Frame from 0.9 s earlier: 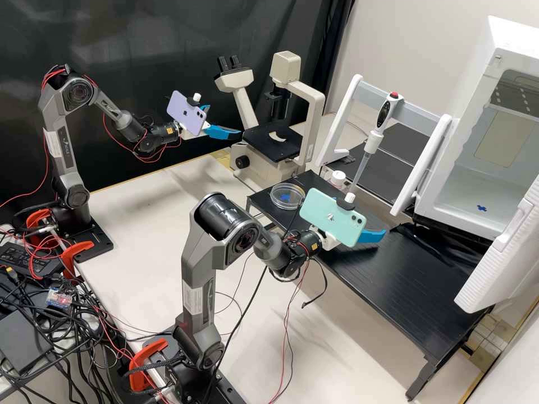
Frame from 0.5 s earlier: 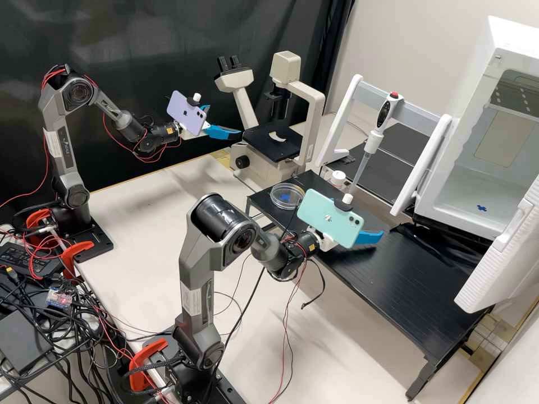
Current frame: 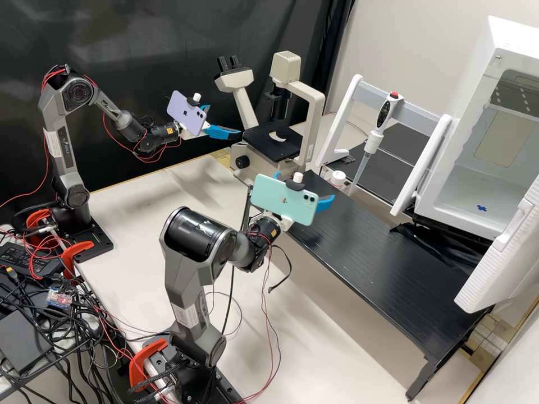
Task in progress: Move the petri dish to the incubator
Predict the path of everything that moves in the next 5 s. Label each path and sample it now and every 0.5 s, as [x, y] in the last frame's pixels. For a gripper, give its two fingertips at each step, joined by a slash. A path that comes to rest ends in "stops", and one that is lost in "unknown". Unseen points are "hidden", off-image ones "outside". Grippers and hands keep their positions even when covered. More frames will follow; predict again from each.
clear round petri dish: [287, 196] [287, 196] [287, 196] [287, 196] [287, 196] [291, 201] [340, 215] [406, 217] [460, 209] [482, 208] [488, 213]
robot's right gripper: [331, 200]/[283, 178] [314, 206]/[267, 187] [306, 208]/[274, 195] [304, 209]/[272, 196] [302, 210]/[270, 197] [304, 207]/[271, 195] [346, 222]/[312, 203] [423, 236]/[388, 211] [481, 225]/[446, 196] [511, 210]/[476, 183] [513, 226]/[480, 201]

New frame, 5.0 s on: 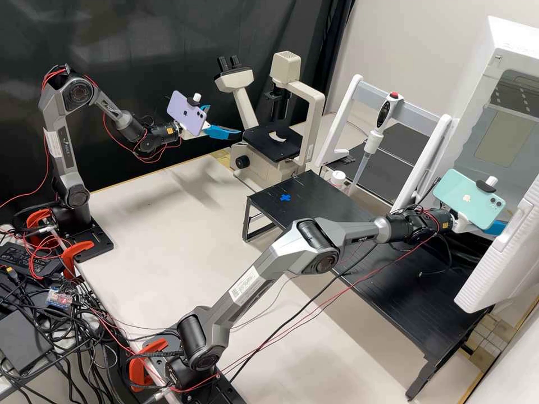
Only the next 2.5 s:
robot's right gripper: [513, 226]/[480, 201] [508, 219]/[474, 196] [514, 223]/[466, 190] [509, 225]/[460, 193] [501, 230]/[449, 191] [396, 209]/[346, 176]

